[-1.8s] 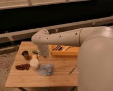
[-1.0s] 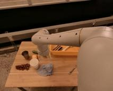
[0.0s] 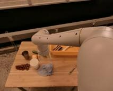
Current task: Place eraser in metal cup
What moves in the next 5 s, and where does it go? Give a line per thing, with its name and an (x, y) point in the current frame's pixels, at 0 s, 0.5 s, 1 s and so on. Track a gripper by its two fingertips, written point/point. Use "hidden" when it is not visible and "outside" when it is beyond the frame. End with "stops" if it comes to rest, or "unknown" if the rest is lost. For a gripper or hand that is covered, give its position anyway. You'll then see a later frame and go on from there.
robot's right gripper: (39, 60)/(50, 58) (39, 60)/(50, 58) (45, 55)/(55, 55) (53, 48)/(62, 48) (58, 43)/(66, 45) (57, 44)/(65, 46) (56, 46)/(64, 48) (55, 48)/(63, 50) (56, 49)/(62, 50) (58, 50)/(59, 50) (59, 47)/(60, 47)

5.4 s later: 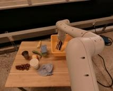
black striped eraser: (59, 45) (58, 43) (57, 41) (51, 43) (43, 46) (38, 47) (33, 48) (28, 48) (25, 49) (24, 50) (26, 49)
robot's right gripper: (60, 44)/(60, 44) (59, 41)/(60, 41) (58, 39)/(59, 39) (52, 41)/(53, 41) (44, 43)/(45, 43) (39, 45)/(40, 45) (34, 46)/(35, 46) (29, 46)/(30, 45) (25, 47)/(27, 46) (19, 49)/(27, 45) (19, 48)/(28, 44)

